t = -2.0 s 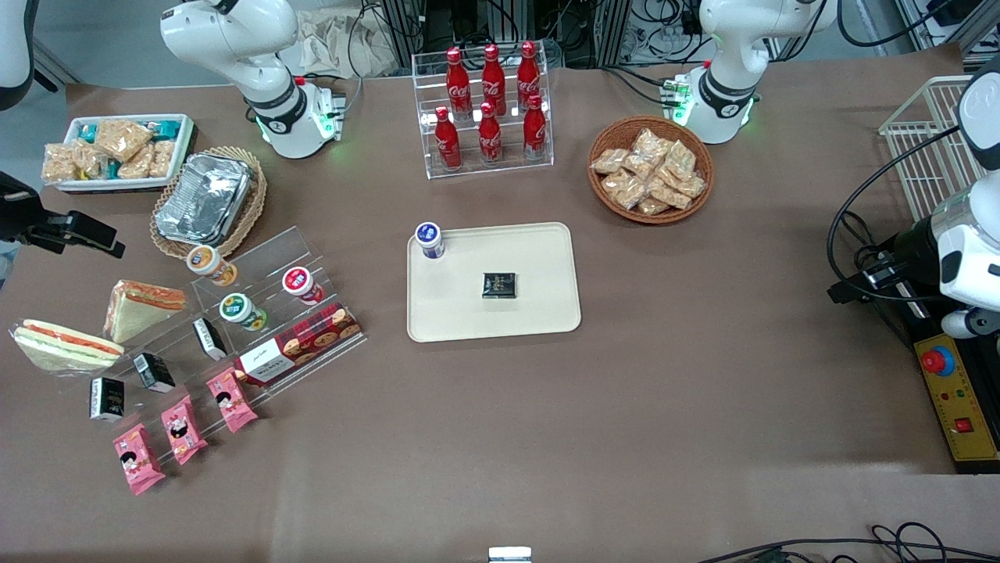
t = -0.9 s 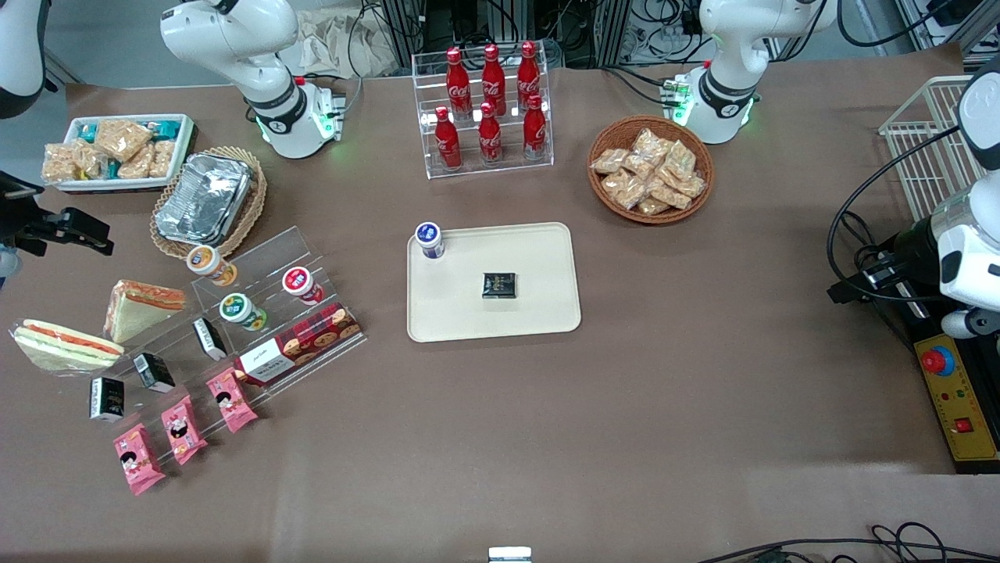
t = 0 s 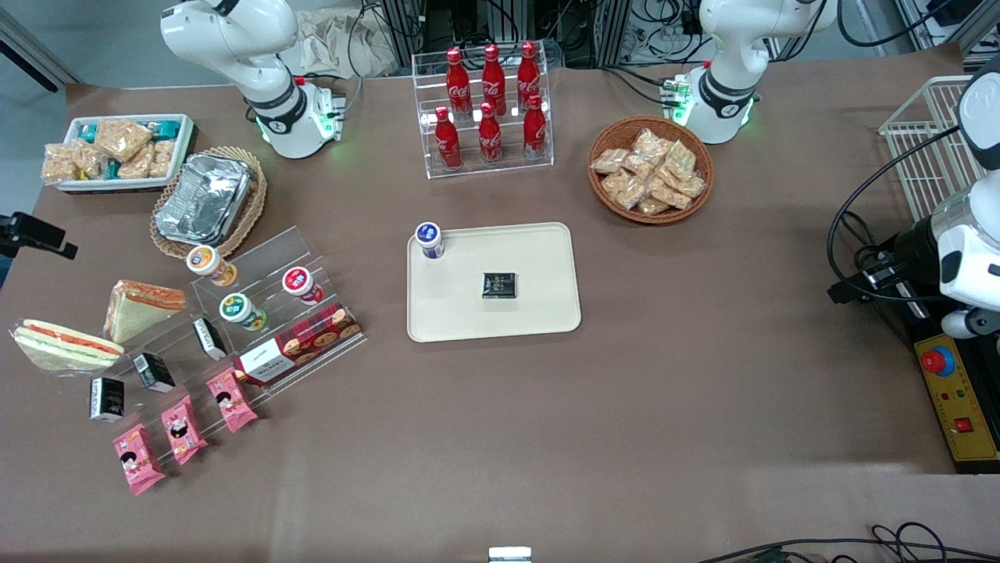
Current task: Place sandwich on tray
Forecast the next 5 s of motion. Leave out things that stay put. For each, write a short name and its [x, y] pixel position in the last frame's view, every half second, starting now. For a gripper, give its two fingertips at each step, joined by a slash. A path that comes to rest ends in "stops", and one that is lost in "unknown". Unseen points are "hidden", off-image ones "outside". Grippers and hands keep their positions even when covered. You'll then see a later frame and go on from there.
wrapped triangular sandwich: [66, 346] [66, 346] [66, 346] [66, 346] [66, 346] [70, 348] [74, 352] [64, 350] [49, 344] [43, 339] [135, 332]
gripper: [21, 252]/[74, 253] [54, 248]/[87, 280] [40, 257]/[53, 301] [33, 299]/[28, 347] [41, 315]/[29, 362] [54, 322]/[36, 368] [62, 333]/[45, 373] [59, 350]/[50, 368] [2, 352]/outside [17, 342]/[19, 352] [115, 336]/[122, 343]

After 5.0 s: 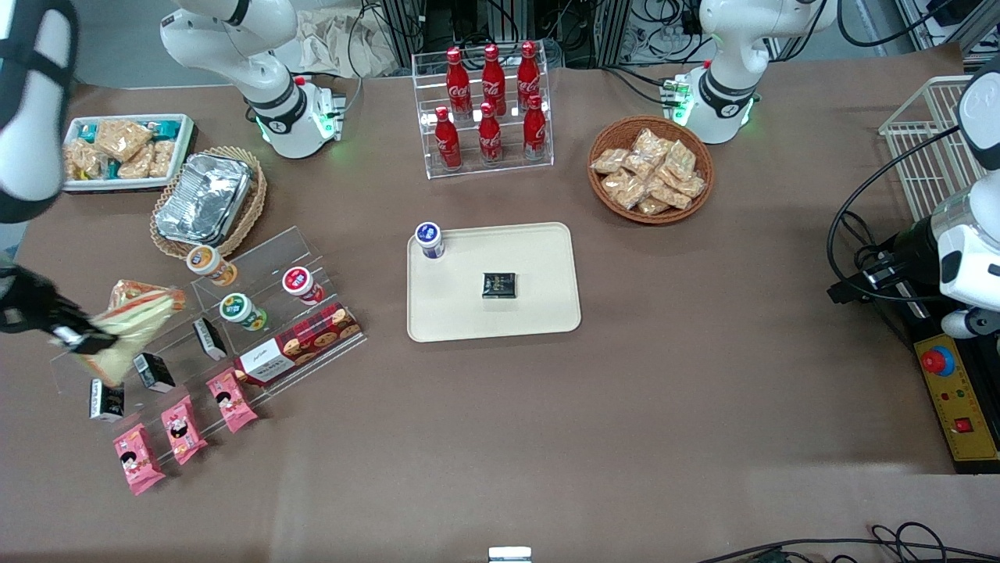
wrapped triangular sandwich: [125, 333] [249, 324] [329, 320] [408, 315] [487, 311] stops
gripper: [104, 336]/[111, 343] [246, 325]/[257, 328] [353, 317]/[365, 316] [460, 305]/[469, 299] [494, 311]/[499, 303] [493, 318]/[495, 310] [495, 317]/[495, 305] [494, 329]/[495, 292] [469, 337]/[478, 295] [382, 317]/[416, 281] [239, 312]/[291, 288]

